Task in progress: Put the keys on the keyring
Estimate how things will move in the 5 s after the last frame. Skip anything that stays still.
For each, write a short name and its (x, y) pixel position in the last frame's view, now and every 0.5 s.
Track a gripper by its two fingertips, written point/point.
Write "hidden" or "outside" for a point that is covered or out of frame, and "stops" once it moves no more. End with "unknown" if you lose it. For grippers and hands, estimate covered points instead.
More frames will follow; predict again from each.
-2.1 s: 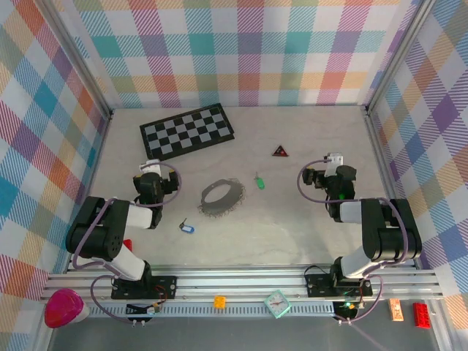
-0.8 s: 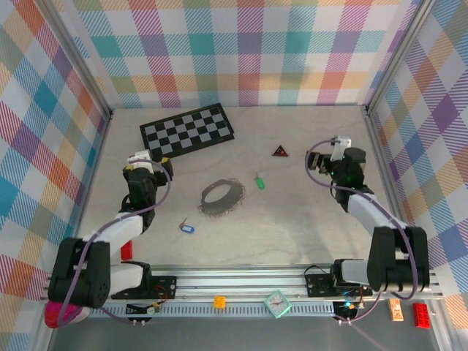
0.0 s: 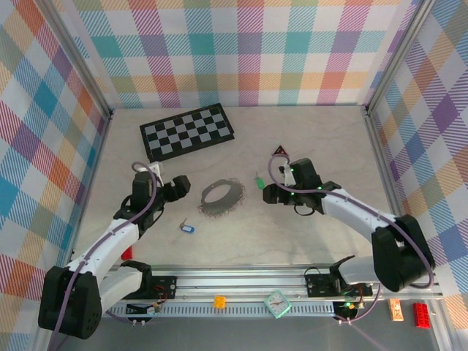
metal keyring plate with small rings: (222, 197) (222, 197) (222, 197) (222, 199) (228, 205) (230, 203) (228, 200) stops
robot's left gripper: (167, 186)/(186, 180) (177, 197)/(195, 190) (175, 197)/(194, 191) (175, 197)/(193, 191) (175, 196)/(193, 191) (175, 197)/(194, 191) (177, 199)/(195, 197) (190, 176)/(205, 185) (198, 189)/(201, 205) (208, 205)/(208, 217) (215, 207)/(214, 216)
robot's right gripper: (265, 195)/(280, 195) (245, 185)/(253, 185) (241, 186)/(246, 187) (243, 187)/(244, 187) (249, 192)/(249, 192) (245, 181)/(245, 181) (241, 181)/(249, 181) (260, 193)/(268, 191) (263, 195)/(272, 189) (264, 203)/(272, 195) (265, 204)/(273, 195)

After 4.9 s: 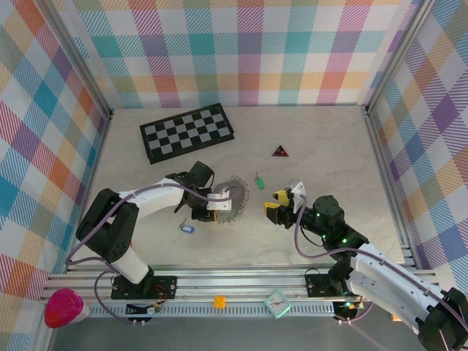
metal keyring plate with small rings: (228, 200) (229, 199) (230, 198) (221, 201) (226, 199) (238, 200) (239, 208) (245, 208) (243, 209) (237, 211) (243, 214)
robot's left gripper: (214, 208)/(214, 217) (215, 210)/(215, 215) (214, 214)/(214, 214) (219, 192)/(219, 192) (227, 189)/(227, 189) (235, 194)/(235, 194) (241, 200)/(241, 200) (243, 200)/(243, 200) (241, 199)/(241, 202) (239, 205)/(239, 206) (240, 205)/(240, 205)
robot's right gripper: (265, 203)/(273, 195) (265, 204)/(274, 196) (267, 203)/(275, 195) (270, 201)/(278, 194) (260, 194)/(268, 187) (250, 198)/(255, 186) (244, 202)/(245, 193) (242, 202)/(243, 198) (242, 202)/(242, 202) (240, 206)/(240, 201) (242, 206)/(244, 198)

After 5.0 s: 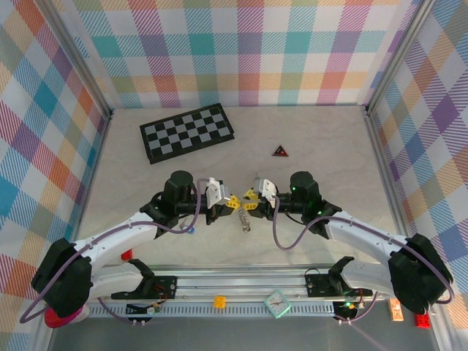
robot's right gripper: (242, 206)/(243, 198) (241, 203)/(241, 203) (241, 206)/(241, 206) (239, 208)/(239, 208) (247, 208)/(248, 199) (241, 206)/(243, 200) (240, 206)/(240, 201) (240, 206)/(241, 202) (241, 206)/(242, 201) (240, 208)/(240, 205) (240, 208)/(240, 208)

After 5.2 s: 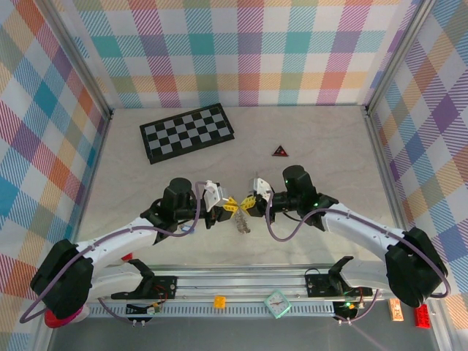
metal keyring plate with small rings: (240, 216) (238, 216) (239, 217) (239, 217) (239, 217) (238, 217) (238, 217) (234, 211) (230, 208) stops
robot's left gripper: (237, 205)/(238, 209) (237, 206)/(238, 209) (238, 209)/(238, 209) (239, 209)/(239, 209) (238, 207)/(239, 209) (238, 207)/(238, 209) (238, 210)/(238, 210) (233, 201)/(233, 201) stops
robot's right gripper: (241, 208)/(241, 208) (240, 210)/(240, 210) (244, 217)/(245, 208) (241, 211)/(242, 206) (240, 209)/(240, 209) (240, 209)/(240, 209) (240, 210)/(241, 201) (255, 180)/(267, 175) (252, 177)/(266, 173) (250, 181)/(262, 175) (251, 179)/(259, 175)

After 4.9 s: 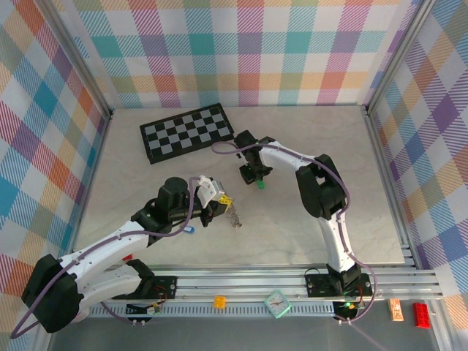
key with green tag: (260, 181) (260, 183) (267, 182) (273, 197) (270, 204) (265, 209) (265, 209) hidden hidden hidden hidden
robot's right gripper: (251, 179)/(260, 174) (254, 179)/(260, 176) (261, 178)/(263, 177) (267, 190)/(267, 190) (259, 205)/(260, 205) (260, 196)/(270, 193) (255, 205)/(265, 204) (256, 210)/(264, 209) (258, 211)/(264, 210) stops

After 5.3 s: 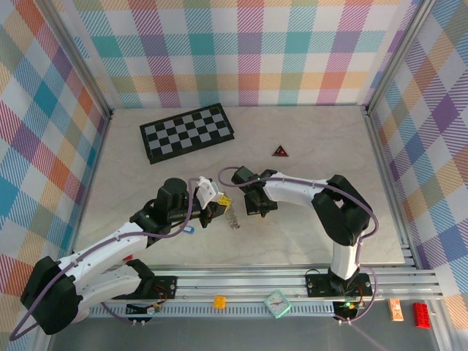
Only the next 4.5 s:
robot's right gripper: (260, 209)/(260, 209) (264, 222)/(264, 222) (259, 220)/(264, 218) (259, 219)/(264, 217) (260, 220)/(263, 219) (262, 221)/(262, 221) (264, 211)/(264, 211) (255, 204)/(255, 204) (247, 207)/(247, 207) (240, 203)/(240, 203)

